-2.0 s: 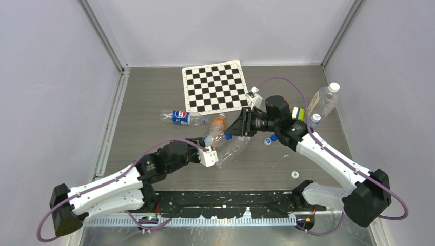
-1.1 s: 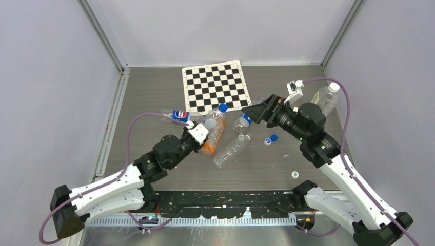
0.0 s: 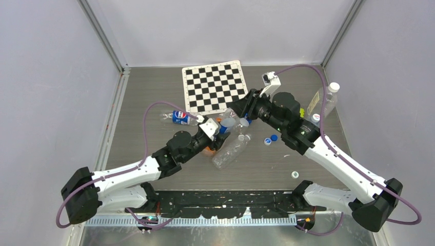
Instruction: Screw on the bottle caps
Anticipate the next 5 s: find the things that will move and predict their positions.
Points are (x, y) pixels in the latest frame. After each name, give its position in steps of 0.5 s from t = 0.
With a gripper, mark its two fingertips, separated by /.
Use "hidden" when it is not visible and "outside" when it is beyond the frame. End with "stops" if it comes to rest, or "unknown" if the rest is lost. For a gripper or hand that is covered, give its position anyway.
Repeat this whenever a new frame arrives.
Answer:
blue-label bottle with blue cap: (227, 122) (252, 108) (271, 101) (271, 103) (270, 105) stops
robot's left gripper: (221, 122)/(230, 132) (195, 108)/(213, 123) (179, 122)/(196, 135) (171, 129)/(189, 141) (170, 131)/(188, 143) stops
robot's right gripper: (231, 104)/(236, 103) (262, 84)/(270, 85) (276, 81)/(283, 82) (276, 82)/(283, 84) (275, 86)/(282, 87) (274, 86)/(281, 87) (272, 90)/(282, 91) (270, 91)/(282, 92) (270, 91)/(282, 93) (269, 90)/(283, 92) (270, 89)/(286, 90)

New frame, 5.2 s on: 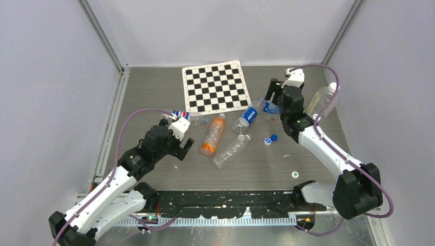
clear unlabelled bottle: (230, 151) (230, 151) (230, 151) (230, 151) (230, 151) (230, 151) (228, 150) (222, 146) (207, 132) (197, 127) (198, 129)
robot's left gripper: (171, 132)/(188, 145) (172, 134)/(189, 145) (172, 131)/(191, 137) (185, 132)/(204, 136) (220, 138)/(237, 150) (226, 142)/(240, 156) (227, 147)/(237, 155) (221, 141)/(231, 149) (203, 128)/(213, 138) (186, 126)/(197, 137) (188, 128)/(198, 139)
robot's right gripper: (271, 87)/(287, 89) (275, 87)/(295, 90) (276, 118)/(294, 122) (266, 153)/(283, 157) (272, 151)/(290, 157) (271, 147)/(288, 154) (269, 146)/(285, 153) (267, 141)/(285, 148) (265, 137)/(280, 142) (264, 137)/(273, 141) (264, 138)/(271, 141)

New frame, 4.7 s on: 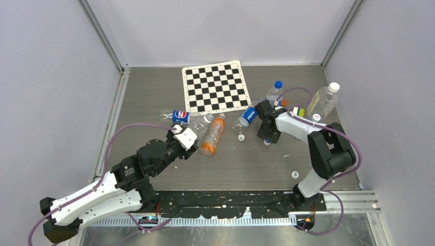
clear unlabelled bottle: (197, 128) (200, 129) (207, 140) (216, 146) (220, 148) (222, 150) (222, 151) (222, 150) (223, 147) (222, 139) (224, 136)
white cap with blue top: (267, 141) (265, 141) (259, 131) (246, 136) (241, 139) (240, 140) (239, 143) (238, 144) (236, 140) (236, 133) (238, 130)
robot's left gripper: (187, 128)/(197, 138) (189, 129)/(199, 139) (199, 137)/(206, 150) (211, 144)/(216, 158) (216, 143)/(222, 156) (217, 146)/(222, 159) (217, 146)/(222, 160) (217, 147)/(221, 160) (219, 143)/(223, 155) (217, 135)/(223, 147) (215, 130)/(221, 142)
robot's right gripper: (264, 138)/(272, 142) (264, 138)/(270, 141) (259, 128)/(265, 129) (245, 134)/(249, 131) (239, 138)/(241, 135) (239, 140)/(241, 137) (238, 143)/(240, 140) (237, 144)/(239, 141) (235, 138)/(239, 135) (235, 129)/(240, 130) (234, 124)/(241, 129)

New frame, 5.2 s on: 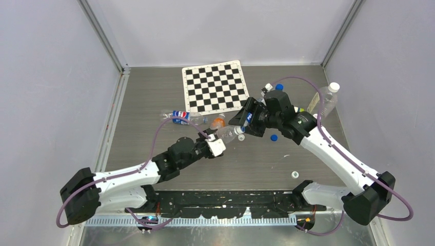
clear unlabelled bottle: (224, 135) (218, 132) (220, 135) (223, 139) (224, 139) (224, 135) (218, 128) (221, 131) (223, 141) (222, 145) (221, 145)
white cap with blue top: (239, 129) (228, 122) (232, 125) (238, 130) (239, 130) (239, 127) (235, 127) (237, 130) (240, 138) (238, 143) (237, 144)
robot's left gripper: (217, 129)/(223, 141) (209, 131)/(216, 141) (217, 137)/(221, 149) (222, 139)/(224, 152) (223, 139)/(224, 151) (222, 133)/(224, 146) (212, 122)/(216, 134) (209, 122)/(212, 134) (215, 136)/(215, 149) (217, 142)/(216, 155) (218, 143)/(216, 156)
robot's right gripper: (231, 122)/(242, 130) (241, 124)/(254, 118) (241, 135)/(245, 120) (239, 135)/(240, 122) (239, 134)/(239, 125) (239, 130)/(240, 125) (235, 127)/(239, 129) (238, 124)/(250, 123) (249, 143)/(254, 123) (243, 147)/(243, 130) (238, 147)/(238, 139)

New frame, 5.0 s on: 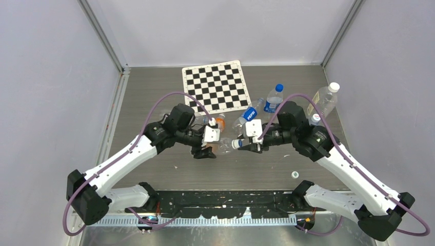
clear unlabelled bottle: (222, 145) (217, 142) (213, 137) (218, 143) (222, 146) (221, 147) (216, 143) (213, 140) (218, 143) (219, 144) (218, 147)
white cap with blue top: (237, 144) (231, 140) (228, 136) (233, 143) (237, 146) (237, 147) (231, 142) (227, 139) (233, 143) (234, 145) (233, 147)
robot's left gripper: (218, 143)/(216, 156) (211, 136)/(211, 150) (205, 129)/(207, 142) (212, 137)/(212, 150) (218, 144)/(217, 157) (218, 145)/(217, 158) (210, 138)/(211, 151) (207, 134)/(209, 147) (213, 138)/(213, 151) (214, 141)/(214, 154) (215, 143)/(214, 156)
robot's right gripper: (239, 147)/(238, 139) (231, 141)/(234, 136) (227, 133)/(231, 136) (243, 144)/(248, 128) (242, 151)/(242, 137) (239, 151)/(238, 144) (229, 143)/(233, 141) (226, 135)/(232, 136) (241, 148)/(244, 132) (238, 151)/(237, 139) (235, 152)/(234, 142)

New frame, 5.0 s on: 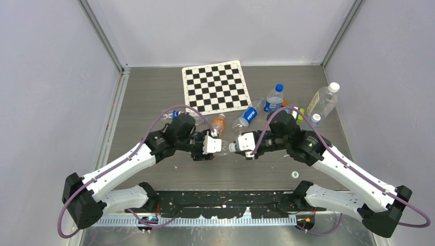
clear unlabelled bottle: (218, 147) (215, 145) (211, 140) (215, 143) (215, 144) (215, 144) (215, 144) (217, 142) (218, 144) (218, 146) (219, 148)
white cap with blue top: (232, 147) (230, 146) (226, 139) (230, 142) (230, 144) (230, 144) (230, 144) (231, 141) (232, 144) (233, 146) (234, 149)
robot's left gripper: (215, 143)/(214, 156) (211, 141)/(210, 154) (206, 135)/(207, 148) (210, 137)/(210, 150) (211, 140)/(211, 152) (211, 140)/(211, 153) (210, 140)/(210, 153) (211, 137)/(212, 150) (213, 139)/(213, 152) stops
robot's right gripper: (235, 152)/(234, 143) (231, 149)/(233, 143) (226, 138)/(230, 139) (239, 146)/(243, 135) (235, 153)/(234, 141) (234, 151)/(233, 140) (233, 154)/(233, 145) (238, 159)/(239, 145) (228, 156)/(227, 140) (233, 156)/(232, 142) (234, 155)/(234, 146)

